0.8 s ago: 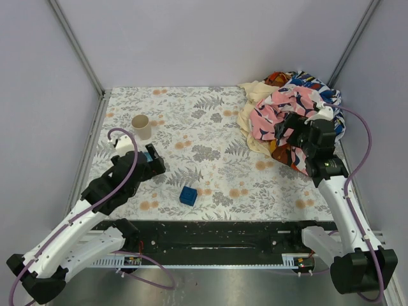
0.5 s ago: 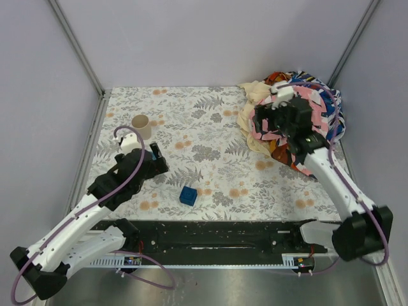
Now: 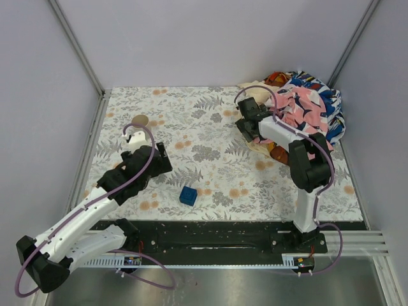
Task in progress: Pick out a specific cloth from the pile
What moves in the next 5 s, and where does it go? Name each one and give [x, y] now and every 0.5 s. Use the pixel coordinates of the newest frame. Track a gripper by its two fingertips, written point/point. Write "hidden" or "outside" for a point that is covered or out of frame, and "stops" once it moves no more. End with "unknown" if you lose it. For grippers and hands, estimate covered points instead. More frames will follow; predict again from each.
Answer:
plain yellow cloth: hidden hidden hidden [231, 154] [235, 155] [241, 155] [241, 152] [221, 137] [186, 127] [190, 121] [190, 124]
cream cloth: [256, 116] [256, 116] [254, 120] [219, 124] [233, 113] [261, 99] [269, 95] [271, 95] [274, 95] [276, 96] [278, 97]
pink patterned cloth: [298, 118] [299, 119] [291, 119] [258, 152] [270, 156] [295, 151] [302, 150] [303, 151] [304, 153] [305, 155] [307, 156]
orange camouflage cloth: [282, 128] [282, 128] [278, 126] [245, 140] [250, 139] [266, 133] [271, 131] [269, 129] [269, 127] [270, 127] [273, 130]
blue and white patterned cloth: [319, 103] [320, 104] [317, 104] [288, 123] [271, 110] [257, 89] [254, 83] [259, 80] hidden hidden hidden
left gripper: [159, 143]/[125, 154] [159, 145]/[124, 156] [156, 145]/[121, 157] [153, 146]/[118, 158] [186, 144]/[163, 158] [229, 141]/[221, 157] [249, 144]/[245, 152] [214, 133]/[210, 136] [189, 102]/[185, 103] [197, 88]/[192, 90] [190, 95]/[168, 99]
right gripper: [247, 138]/[256, 125] [258, 133]/[261, 124] [252, 130]/[256, 125] [227, 119]/[231, 115] [254, 119]/[257, 115] [296, 123]/[299, 119] [308, 127]/[310, 122] [312, 131]/[314, 126] [316, 133]/[317, 128] [317, 135]/[320, 130] [317, 124]/[327, 131]

